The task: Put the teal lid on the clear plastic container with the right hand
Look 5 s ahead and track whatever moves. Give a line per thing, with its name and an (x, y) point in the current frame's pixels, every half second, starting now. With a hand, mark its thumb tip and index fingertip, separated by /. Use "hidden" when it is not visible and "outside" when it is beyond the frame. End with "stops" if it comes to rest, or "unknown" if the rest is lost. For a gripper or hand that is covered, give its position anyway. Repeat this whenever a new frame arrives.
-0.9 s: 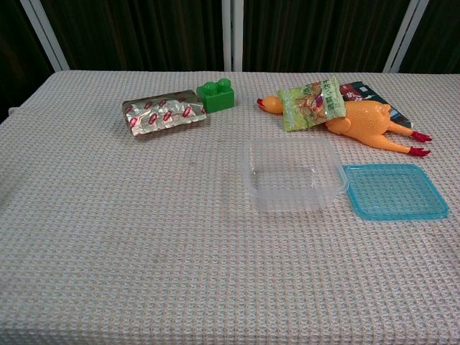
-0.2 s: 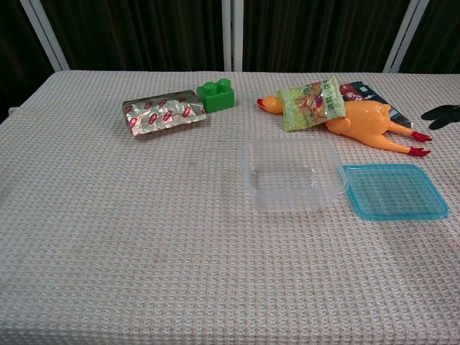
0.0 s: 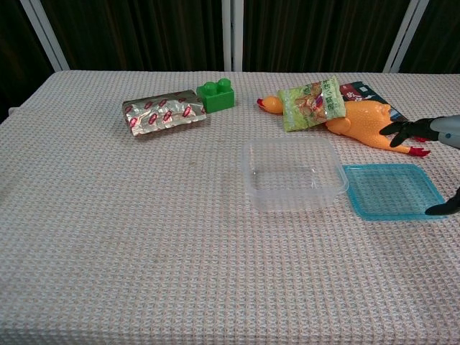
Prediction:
teal plastic lid: (395, 191) (395, 191) (390, 190) (382, 173) (324, 158) (295, 166) (294, 167) (300, 162) (297, 164) (295, 166) (295, 167)
grey and black robot hand: (425, 213)/(379, 133) (400, 221)/(358, 149) (392, 220)/(354, 148) (388, 203)/(348, 127) (332, 189)/(286, 111) (297, 196)/(257, 120) (293, 197)/(256, 123) (299, 192)/(264, 118) (296, 193)/(262, 120) (292, 196)/(259, 123) (292, 198)/(259, 125)

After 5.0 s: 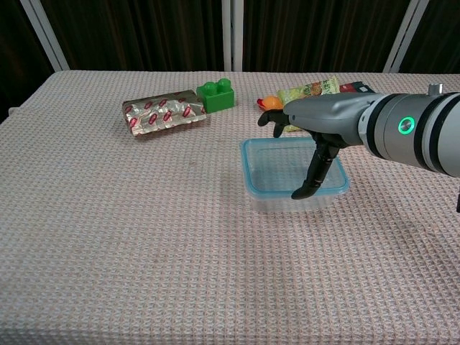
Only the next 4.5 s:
grey and black robot hand: (292, 198)/(259, 125) (292, 201)/(247, 121) (298, 252)/(231, 161) (305, 257)/(239, 168) (308, 262)/(242, 174) (298, 200)/(251, 118) (279, 196)/(238, 125) (281, 200)/(242, 128) (295, 182)/(257, 104) outside

